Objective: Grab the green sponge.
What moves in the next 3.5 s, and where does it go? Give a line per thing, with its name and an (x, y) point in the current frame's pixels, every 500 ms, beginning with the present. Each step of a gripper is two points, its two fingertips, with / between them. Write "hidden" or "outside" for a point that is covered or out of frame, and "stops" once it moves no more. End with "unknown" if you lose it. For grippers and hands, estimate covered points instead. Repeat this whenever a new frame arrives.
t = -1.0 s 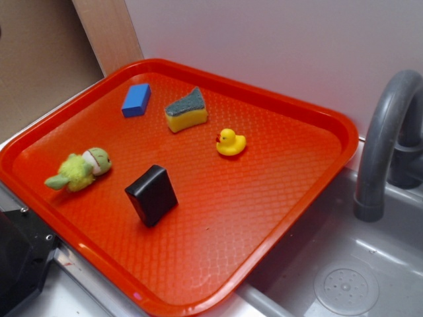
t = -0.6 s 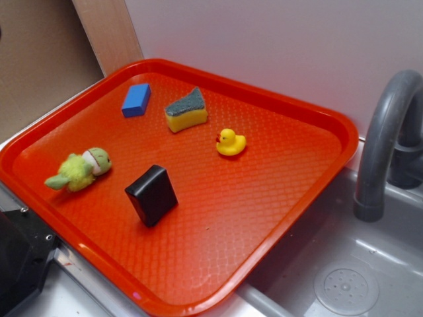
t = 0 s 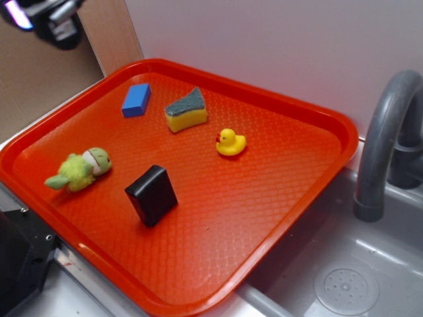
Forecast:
green and yellow sponge: (186, 111) (186, 111) (186, 111) (186, 111) (186, 111) (187, 114) (175, 100) (144, 60)
black robot gripper: (20, 28)/(69, 46) (86, 23)/(125, 49) (105, 41)/(144, 67) (124, 59)/(164, 86) (143, 77)/(184, 104) (165, 101)/(196, 122) (165, 97)/(192, 115) (130, 51)/(164, 70)

